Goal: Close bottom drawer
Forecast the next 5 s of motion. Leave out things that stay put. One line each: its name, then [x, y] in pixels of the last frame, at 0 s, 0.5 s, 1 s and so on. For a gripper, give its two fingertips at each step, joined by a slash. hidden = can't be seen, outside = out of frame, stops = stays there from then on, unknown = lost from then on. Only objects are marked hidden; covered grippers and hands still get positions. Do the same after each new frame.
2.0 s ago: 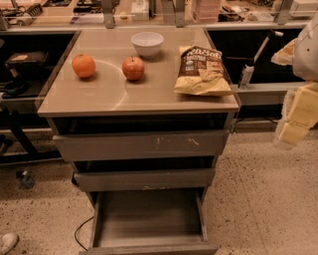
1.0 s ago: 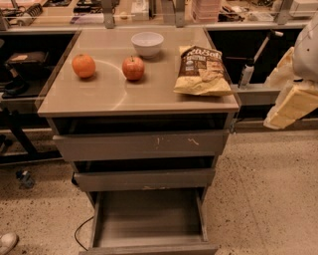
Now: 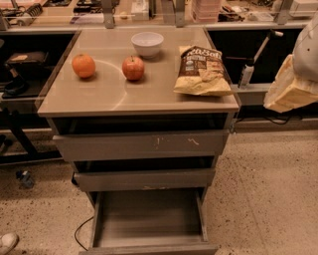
robot gripper with yellow fingers: [268, 107]/[266, 102] [257, 141]/[256, 136] [242, 186]/[241, 181] [237, 216]/[237, 211] [227, 225]/[227, 221] [215, 238]/[215, 234] [209, 249]/[209, 245] [205, 253]/[205, 250] [202, 253]/[202, 253] [199, 253]/[199, 253] [197, 253]/[197, 253]

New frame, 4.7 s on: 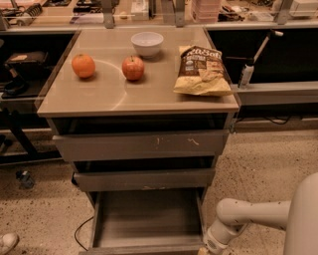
robot gripper with yellow fingers: [198, 253]/[198, 253] [196, 253]/[196, 253] [194, 253]/[194, 253] [192, 253]/[192, 253] [191, 253]/[191, 253] [191, 253]/[190, 251] [190, 253]/[189, 250] [189, 253]/[189, 250] [189, 253]/[189, 250] [179, 253]/[194, 246] [176, 253]/[196, 245]

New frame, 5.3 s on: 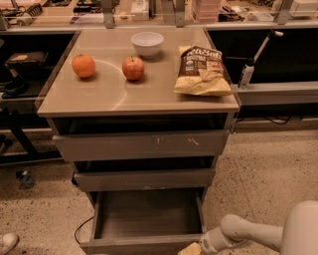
grey wooden drawer: [149, 220] [149, 220] [149, 220] [148, 219] [148, 216] [148, 214] [148, 213] stops
robot gripper with yellow fingers: [176, 253]/[196, 245] [184, 253]/[191, 248] [189, 253]/[189, 250] [186, 248]/[185, 245] [183, 244]/[182, 240] [182, 238]/[181, 235] [179, 235]/[179, 231] [178, 233]/[177, 230] [177, 233]/[177, 230] [177, 233]/[177, 230] [170, 236]/[181, 227]

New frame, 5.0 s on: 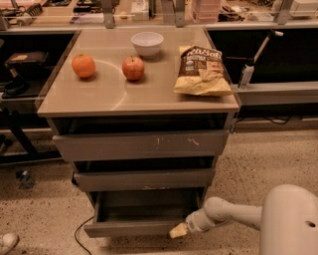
grey wooden drawer: [148, 211] [148, 209] [148, 208] [148, 208] [148, 208] [148, 207] [148, 205] [148, 204] [148, 204] [147, 203] [147, 200]
robot gripper with yellow fingers: [170, 236]/[181, 227] [167, 236]/[185, 222] [169, 235]/[183, 223] [174, 234]/[178, 228] [174, 229]/[174, 225] [171, 223]/[171, 220] [168, 219]/[168, 215] [169, 217]/[168, 214] [169, 217]/[168, 214] [166, 219]/[171, 212] [157, 223]/[179, 206]

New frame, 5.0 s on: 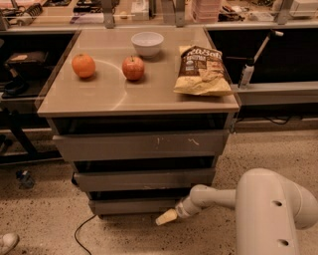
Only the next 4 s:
robot gripper with yellow fingers: [157, 223]/[179, 206] [159, 222]/[177, 207] [163, 220]/[172, 210] [167, 217]/[167, 213] [166, 213]/[165, 210] [165, 209]/[164, 205] [165, 207]/[164, 203] [164, 207]/[165, 203] [160, 210]/[168, 202]

